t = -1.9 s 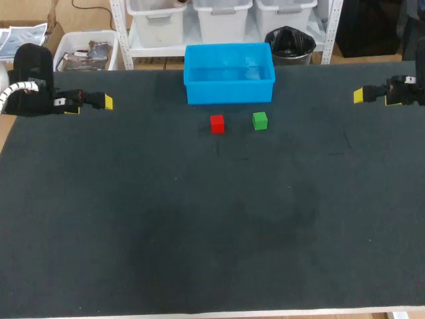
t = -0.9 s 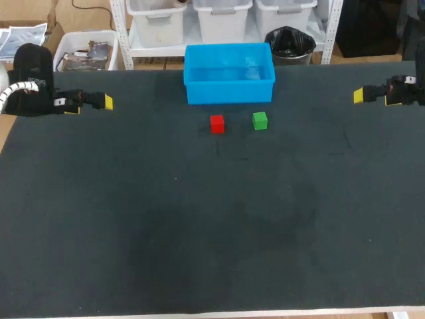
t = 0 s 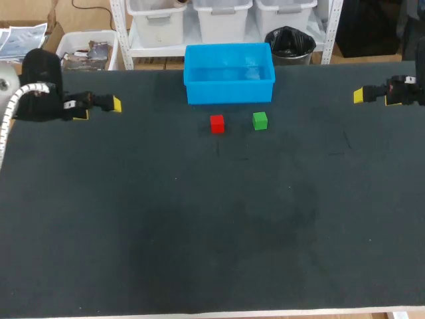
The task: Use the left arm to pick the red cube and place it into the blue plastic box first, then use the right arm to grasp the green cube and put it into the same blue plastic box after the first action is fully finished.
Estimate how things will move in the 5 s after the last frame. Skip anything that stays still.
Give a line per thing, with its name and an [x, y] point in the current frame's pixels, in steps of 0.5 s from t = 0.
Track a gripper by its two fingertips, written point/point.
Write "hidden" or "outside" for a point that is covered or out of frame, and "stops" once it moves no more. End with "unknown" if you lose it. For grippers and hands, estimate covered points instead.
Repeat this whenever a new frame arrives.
robot's left gripper: [85, 115]/[116, 109] [110, 110]/[143, 102] [135, 104]/[170, 94] [159, 103]/[197, 97] [174, 105]/[213, 99] [176, 101]/[215, 98] [173, 102]/[212, 99] [166, 98]/[205, 95] [183, 100]/[222, 97] [189, 106]/[227, 103] [188, 115]/[224, 112]

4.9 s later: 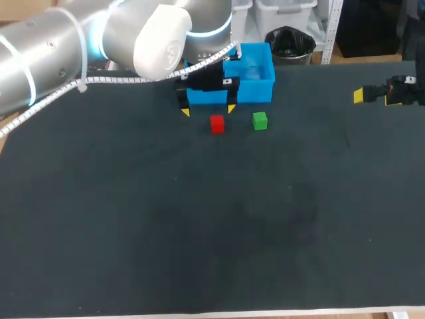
red cube: [217, 124] [217, 124] [217, 124] [217, 124] [215, 125] [214, 125] [214, 125] [213, 125] [214, 110] [211, 82] [210, 59]
robot's left gripper: [188, 114]/[224, 111] [192, 122]/[228, 119] [192, 123]/[228, 120] [195, 124]/[229, 121] [207, 125]/[218, 124] [197, 127]/[227, 125] [194, 129]/[229, 125] [204, 127]/[219, 126] [206, 113]/[218, 112] [202, 82]/[214, 81] [202, 60]/[214, 57]

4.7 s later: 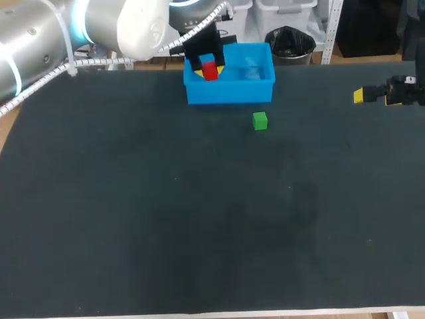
red cube: [210, 71] [210, 51] [211, 53] [212, 71] hidden hidden hidden hidden hidden hidden hidden
robot's left gripper: [202, 74]/[215, 72] [201, 52]/[214, 48] [205, 47]/[217, 42] [207, 54]/[218, 49] [195, 56]/[224, 44] [190, 47]/[224, 36] [181, 48]/[217, 40] [176, 59]/[211, 59] [172, 76]/[204, 85] [158, 85]/[185, 101] [151, 86]/[175, 105]

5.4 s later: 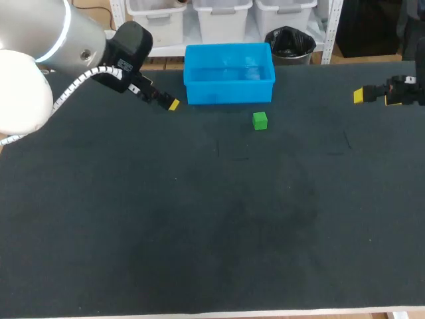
robot's right gripper: [356, 98]/[387, 100] [356, 97]/[387, 99] [343, 90]/[373, 92] [310, 82]/[341, 83] [288, 82]/[324, 81] [278, 84]/[316, 80] [266, 85]/[304, 79] [253, 87]/[291, 80] [245, 86]/[282, 82] stops

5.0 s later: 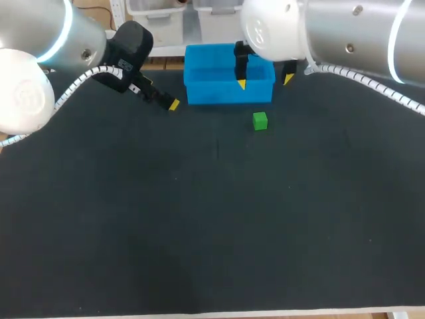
green cube: [260, 121] [260, 121] [260, 121] [260, 121] [260, 121] [260, 121] [260, 120] [262, 118] [264, 113] [265, 91] [265, 69]
robot's right gripper: [245, 87]/[283, 82] [247, 96]/[284, 92] [245, 107]/[281, 102] [243, 114]/[278, 109] [244, 121]/[278, 115] [245, 125]/[278, 119] [244, 126]/[277, 120] [251, 127]/[268, 124] [257, 119]/[269, 116] [257, 91]/[269, 88] [257, 75]/[269, 72]

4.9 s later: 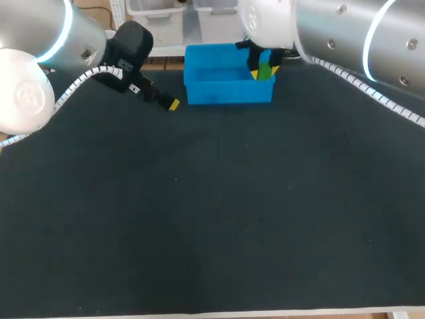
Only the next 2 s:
green cube: [264, 72] [266, 56] [263, 45] [258, 46] [254, 48]
robot's right gripper: [256, 78]/[268, 75] [258, 63]/[270, 60] [256, 50]/[267, 47] [253, 49]/[263, 46] [245, 54]/[254, 51]

